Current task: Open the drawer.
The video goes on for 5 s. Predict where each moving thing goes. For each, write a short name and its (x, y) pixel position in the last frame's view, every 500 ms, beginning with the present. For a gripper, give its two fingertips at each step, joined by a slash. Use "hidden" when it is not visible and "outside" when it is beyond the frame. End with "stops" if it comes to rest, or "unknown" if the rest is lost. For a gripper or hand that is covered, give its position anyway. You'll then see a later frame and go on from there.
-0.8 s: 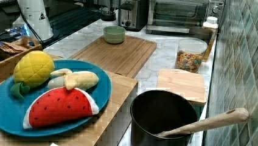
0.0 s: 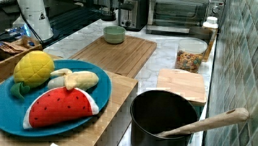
wooden drawer: hidden hidden hidden hidden hidden hidden hidden hidden (73, 95) (81, 85) (95, 69)
black robot gripper: outside outside (93, 40)/(111, 34) (89, 52)/(107, 45) (85, 61)/(104, 54) (83, 70)/(103, 64) (87, 80)/(106, 74) (87, 83)/(105, 77) (88, 80)/(106, 74) (97, 70)/(113, 65) (112, 56)/(125, 52)

